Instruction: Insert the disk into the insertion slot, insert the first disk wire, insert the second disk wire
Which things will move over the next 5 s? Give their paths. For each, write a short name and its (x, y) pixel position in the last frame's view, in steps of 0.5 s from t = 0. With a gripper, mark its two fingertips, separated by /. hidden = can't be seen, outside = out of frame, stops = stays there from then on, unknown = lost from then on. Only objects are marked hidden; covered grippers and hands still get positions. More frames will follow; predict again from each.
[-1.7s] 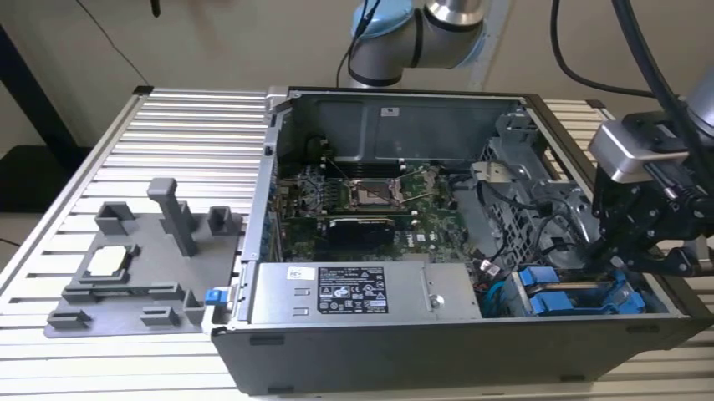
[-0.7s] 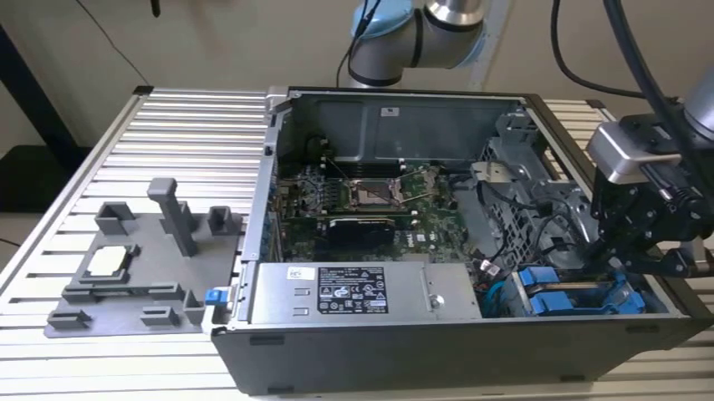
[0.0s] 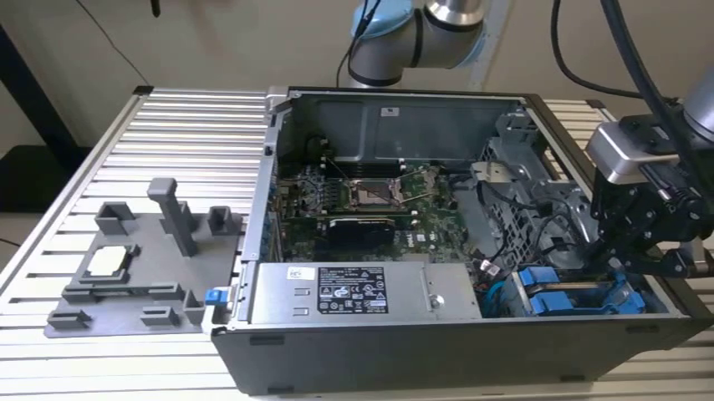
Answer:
gripper: (594, 261)/(598, 269) (594, 262)/(598, 269) (593, 262)/(598, 270) (592, 263)/(597, 271) (591, 264)/(596, 272) (587, 259)/(599, 278) (589, 257)/(601, 276) (597, 248)/(609, 268) (606, 237)/(619, 257) (616, 225)/(630, 245) (618, 222)/(632, 242)

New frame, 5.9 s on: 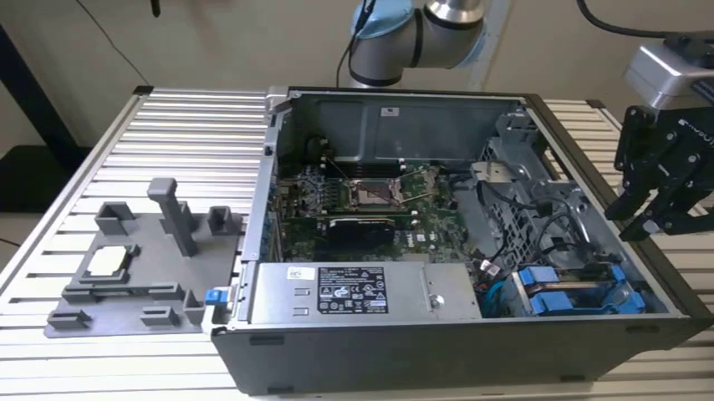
gripper: (615, 219)/(629, 238) (607, 209)/(620, 228) (598, 201)/(610, 218) (589, 198)/(601, 215) (578, 197)/(590, 214) (565, 197)/(576, 214) (552, 197)/(563, 214) (540, 197)/(550, 214) stops

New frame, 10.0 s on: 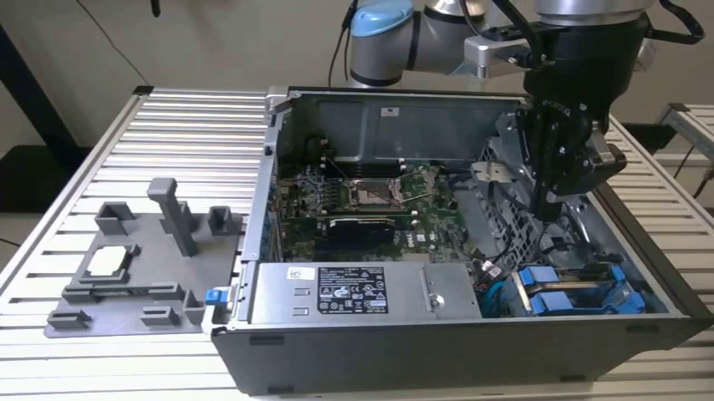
black disk wire with connector: (522, 206) (531, 212) (539, 217) (546, 221) (552, 227) (554, 230) (551, 229) (541, 222) stops
gripper: (543, 215)/(546, 219) (553, 225)/(556, 229) (563, 236)/(567, 240) (574, 249)/(578, 254) (584, 264)/(589, 269) (588, 270)/(592, 275) (578, 258)/(582, 263) (570, 246)/(573, 251) (565, 236)/(568, 241) stops

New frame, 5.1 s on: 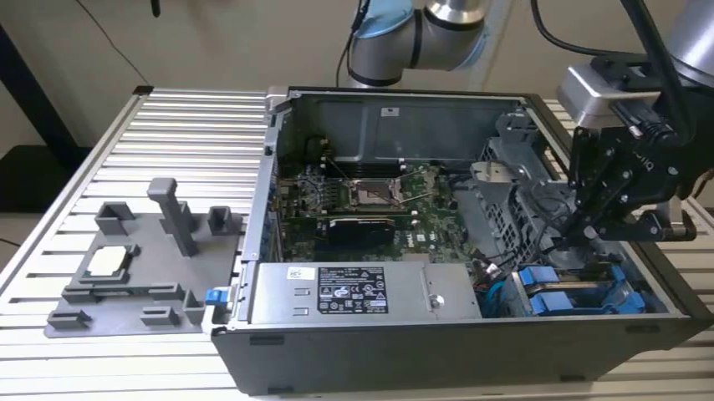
gripper: (570, 237)/(573, 242) (575, 239)/(578, 244) (582, 246)/(586, 251) (583, 247)/(586, 253) (583, 247)/(586, 252) (579, 247)/(582, 252) (576, 250)/(579, 255) (576, 253)/(579, 259) (576, 256)/(578, 261) stops

